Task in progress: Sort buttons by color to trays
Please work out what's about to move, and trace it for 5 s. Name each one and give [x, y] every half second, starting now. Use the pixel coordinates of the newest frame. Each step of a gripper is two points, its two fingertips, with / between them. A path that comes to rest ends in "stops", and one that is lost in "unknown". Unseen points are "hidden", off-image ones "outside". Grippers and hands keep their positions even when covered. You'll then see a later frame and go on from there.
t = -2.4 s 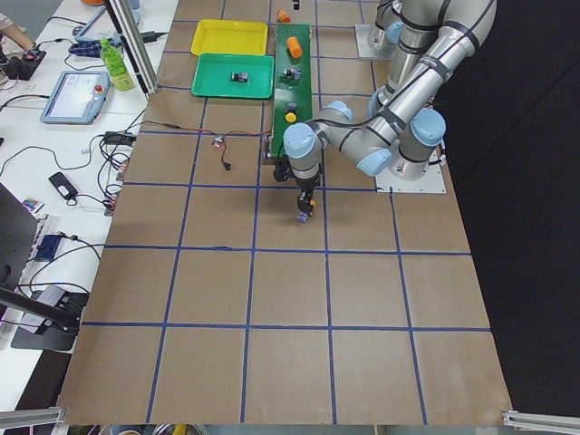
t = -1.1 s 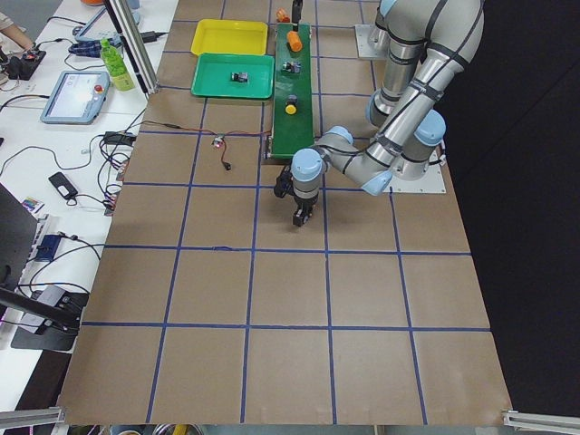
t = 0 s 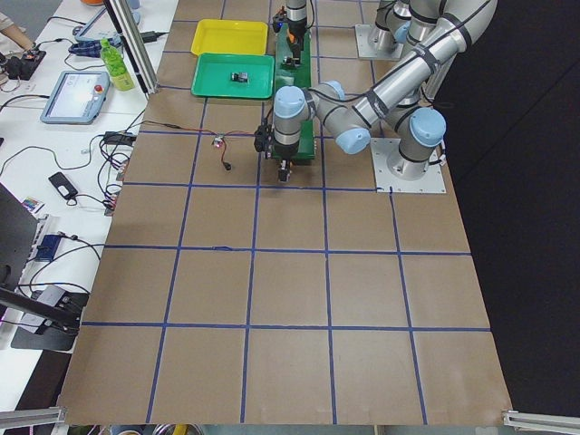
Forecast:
yellow button with blue base: [285, 173] [285, 136] [290, 126] [291, 122] [290, 118] [290, 114] [290, 111] [290, 108] [290, 105] [290, 102] [290, 99]
yellow button with black base: hidden hidden hidden hidden hidden [291, 85] [291, 82] [291, 79] [291, 76] [291, 73] [291, 71]
green button with black base: [291, 62] hidden hidden hidden hidden [232, 69] stops
robot's left gripper: [283, 180]/[286, 164] [284, 141]/[283, 126] [291, 131]/[290, 116] [288, 121]/[286, 102] [285, 90]/[284, 71] [287, 78]/[286, 59] stops
robot's right gripper: [299, 64]/[302, 52] [300, 66]/[302, 59] [296, 62]/[297, 57] [272, 48]/[274, 44] [243, 59]/[246, 55] [238, 63]/[242, 57] [245, 37]/[256, 26] [269, 20]/[287, 14] [279, 20]/[299, 16] [283, 25]/[302, 21] [283, 35]/[303, 32]

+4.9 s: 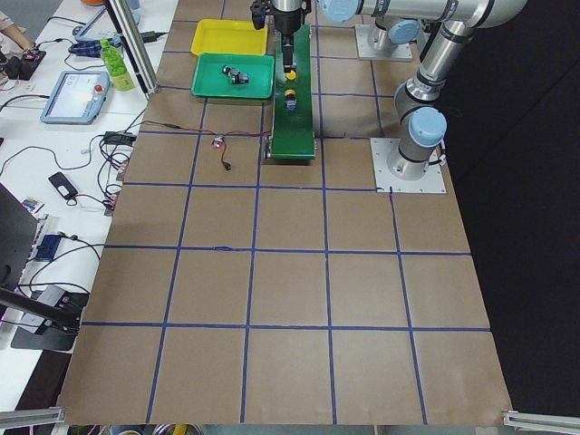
yellow button with blue base: [290, 100] [290, 96] [290, 92] [291, 89] [291, 86] [291, 84] [291, 81] [291, 79] [291, 77] [291, 74] [291, 71]
yellow button with black base: [291, 72] [291, 68] [291, 65] [292, 62] [292, 60] [292, 57] [275, 49] [257, 40] [248, 35] stops
robot's right gripper: [283, 32]/[302, 29] [284, 43]/[303, 40] [285, 54]/[303, 50] [286, 58]/[303, 54] [287, 59]/[299, 56] [280, 52]/[289, 51] [256, 31]/[265, 29] [247, 34]/[255, 32] [242, 24]/[257, 21] [259, 5]/[277, 1] outside

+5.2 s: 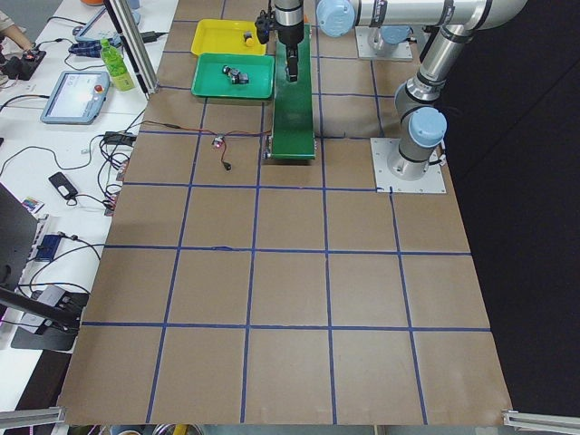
yellow button with blue base: [291, 70] [291, 67] [291, 63] [291, 60] [291, 58] [291, 55] [291, 53] [283, 47] [269, 39] [256, 31] [242, 33]
robot's left gripper: [294, 81]/[293, 62] [291, 85]/[289, 66] [288, 85]/[285, 66] [285, 82]/[282, 64] [284, 82]/[281, 63] [285, 80]/[282, 62] [285, 84]/[282, 65] [285, 86]/[282, 67] [281, 85]/[278, 66] [276, 83]/[273, 63] [275, 82]/[273, 63]
robot's right gripper: outside [293, 10]/[311, 5] [289, 25]/[307, 22] [283, 38]/[302, 35] [277, 44]/[296, 43] [278, 49]/[296, 47] [279, 51]/[297, 49] [283, 50]/[289, 49] [271, 32]/[278, 30] [246, 32]/[252, 30] [232, 35]/[239, 32]

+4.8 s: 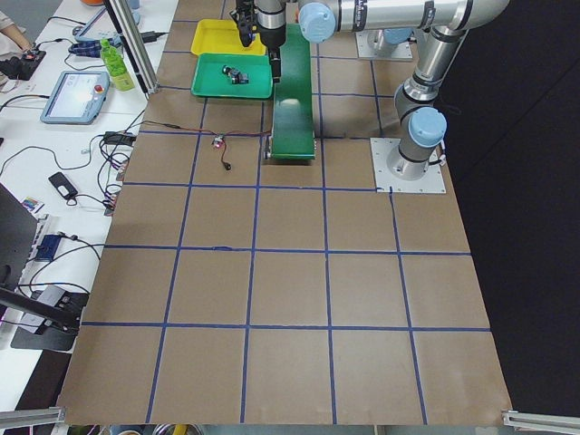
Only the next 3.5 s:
yellow button with blue base: [248, 27] [235, 40] [232, 44] stops
robot's left gripper: [276, 81]/[273, 62] [277, 81]/[275, 62] [275, 75]/[273, 55] [274, 76]/[271, 57] [278, 72]/[275, 54] stops
robot's right gripper: [236, 34]/[242, 32] [231, 33]/[242, 26] [249, 9]/outside outside outside outside outside outside

